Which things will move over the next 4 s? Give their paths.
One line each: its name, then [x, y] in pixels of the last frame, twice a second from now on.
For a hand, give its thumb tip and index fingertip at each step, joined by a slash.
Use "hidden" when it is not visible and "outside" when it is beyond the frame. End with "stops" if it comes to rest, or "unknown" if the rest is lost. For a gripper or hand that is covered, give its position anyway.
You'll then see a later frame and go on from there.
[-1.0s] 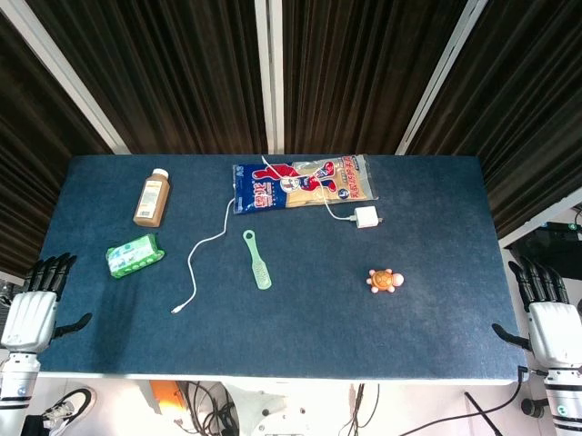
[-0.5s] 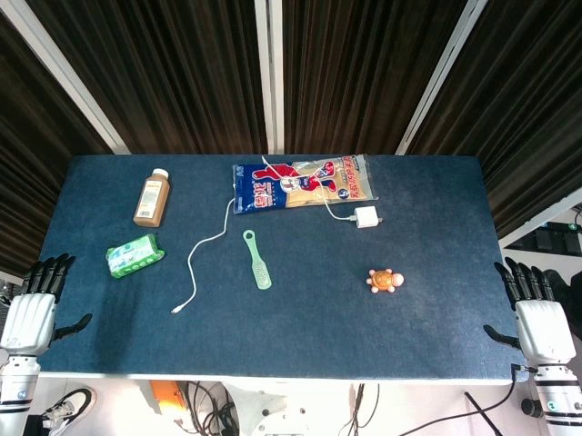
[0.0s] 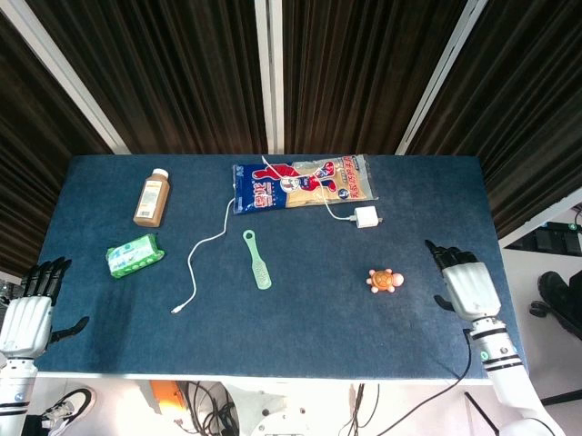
left robot hand: [87, 318]/[71, 260] [88, 318]/[71, 261] [85, 318]/[67, 261] [82, 318]/[63, 261] stops
right robot hand: [436, 297]/[426, 241] [407, 292]/[397, 257] [392, 290]/[381, 264] [385, 289]/[376, 267] [382, 288]/[372, 268] [383, 290]/[369, 263] [379, 289]/[369, 270] [379, 288]/[368, 263] [389, 290]/[373, 236]

